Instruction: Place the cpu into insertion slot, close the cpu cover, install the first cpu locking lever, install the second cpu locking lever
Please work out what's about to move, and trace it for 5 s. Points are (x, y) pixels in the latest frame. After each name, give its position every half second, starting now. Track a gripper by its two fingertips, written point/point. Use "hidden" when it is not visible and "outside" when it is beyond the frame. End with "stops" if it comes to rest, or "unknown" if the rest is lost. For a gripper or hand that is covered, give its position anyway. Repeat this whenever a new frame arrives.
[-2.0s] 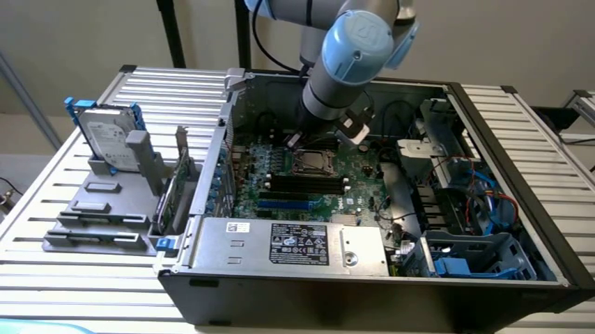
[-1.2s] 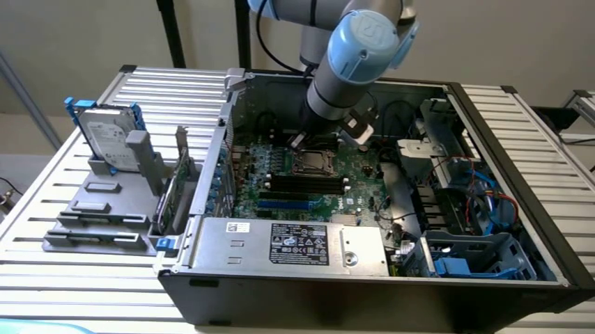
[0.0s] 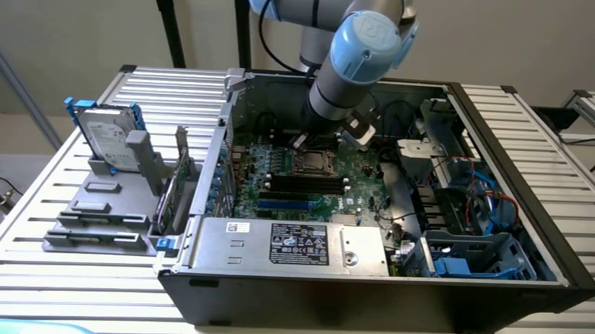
gripper: (304, 147)/(304, 147) (305, 147)/(306, 147) (307, 147)/(307, 147) (308, 147)/(309, 147) (310, 148)/(310, 147) (312, 148)/(312, 148) (313, 148)/(313, 148) stops

